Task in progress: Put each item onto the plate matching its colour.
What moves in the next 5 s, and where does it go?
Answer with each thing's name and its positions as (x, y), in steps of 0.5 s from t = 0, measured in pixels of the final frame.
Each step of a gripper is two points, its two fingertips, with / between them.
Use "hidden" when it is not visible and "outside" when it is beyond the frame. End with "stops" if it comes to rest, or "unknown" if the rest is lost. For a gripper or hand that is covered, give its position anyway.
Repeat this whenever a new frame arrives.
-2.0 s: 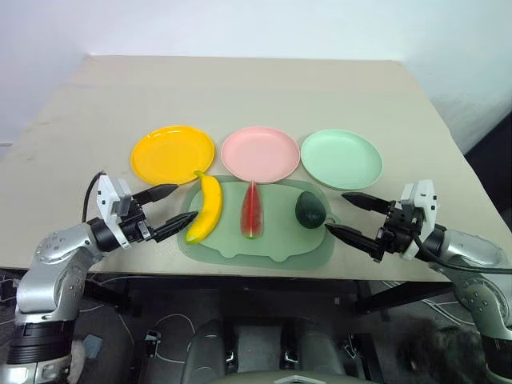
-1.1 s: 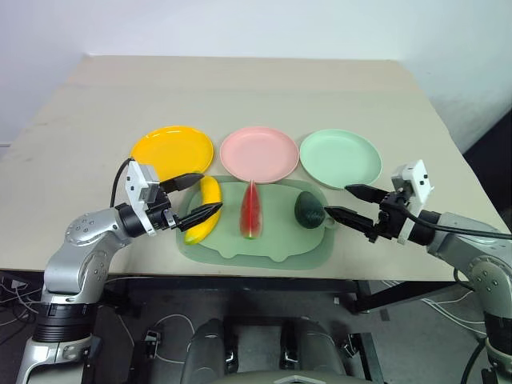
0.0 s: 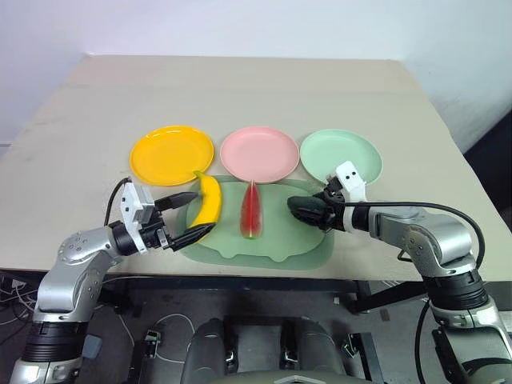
dark green avocado: (310, 210) (310, 201) (340, 148) (341, 152) (343, 152) (346, 153) (347, 153) (346, 151) (345, 150) hidden (346, 150)
red watermelon slice: (251, 211) (251, 211) (248, 211) (245, 211) (245, 211) (245, 211) (245, 211) (251, 212) (249, 200) (252, 131) (251, 150)
yellow plate: (172, 155) (170, 155) (167, 156) (162, 158) stops
left gripper: (198, 194)/(216, 223) (190, 196)/(209, 223) (186, 194)/(206, 222) (185, 195)/(205, 222) (186, 193)/(206, 220) (184, 195)/(203, 224) (186, 193)/(206, 221) (190, 193)/(211, 221) (189, 191)/(210, 219) (187, 191)/(208, 219) (185, 194)/(206, 222)
right gripper: (299, 198)/(288, 203) (298, 189)/(288, 193) (333, 138)/(324, 146) (334, 138)/(321, 143) (309, 140)/(283, 157) (269, 189)/(246, 202) (253, 198)/(230, 210) (253, 206)/(238, 219) (249, 193)/(234, 206) (254, 130)/(240, 135) (252, 144)/(238, 150)

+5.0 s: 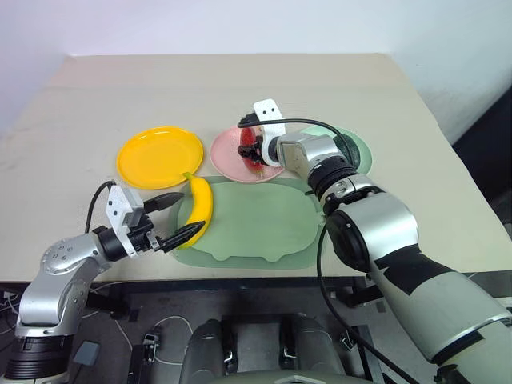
red watermelon slice: (251, 150) (250, 140) (250, 140) (252, 139) (256, 140) stops
yellow banana: (197, 211) (197, 211) (197, 211) (199, 210) (202, 209) (206, 208) (204, 205) (181, 182) (162, 148) (168, 142) (147, 135)
yellow plate: (159, 158) (159, 158) (159, 158) (162, 158) (166, 156) (170, 155) (171, 153) (158, 140) (134, 125) (149, 133) (158, 138)
left gripper: (185, 194)/(206, 222) (183, 190)/(205, 218) (177, 196)/(197, 224) (175, 183)/(202, 207) (185, 184)/(216, 201) (195, 186)/(230, 194) (196, 189)/(219, 193) (171, 167)/(192, 168) (153, 133)/(173, 134) (160, 128)/(179, 129) (140, 119)/(162, 121)
right gripper: (252, 144)/(238, 150) (261, 130)/(235, 138) (281, 147)/(258, 162) (298, 167)/(282, 197) (300, 168)/(284, 200) (302, 170)/(286, 204) (300, 178)/(284, 210) (299, 180)/(283, 212) (290, 175)/(274, 208) stops

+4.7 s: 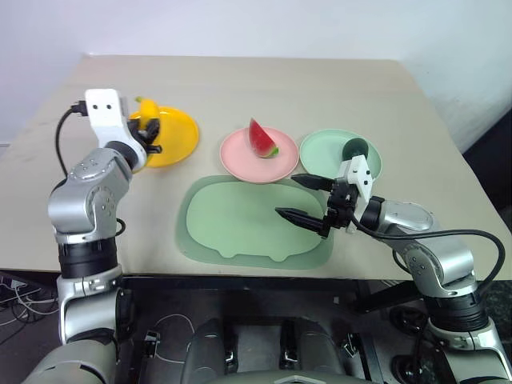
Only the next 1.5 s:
yellow banana: (144, 134) (150, 135) (155, 137) (157, 138)
left gripper: (138, 119)/(157, 119) (141, 118)/(165, 123) (144, 117)/(173, 127) (150, 135)/(182, 152)
right gripper: (290, 176)/(275, 209) (293, 179)/(277, 210) (296, 182)/(279, 212) (302, 187)/(284, 215)

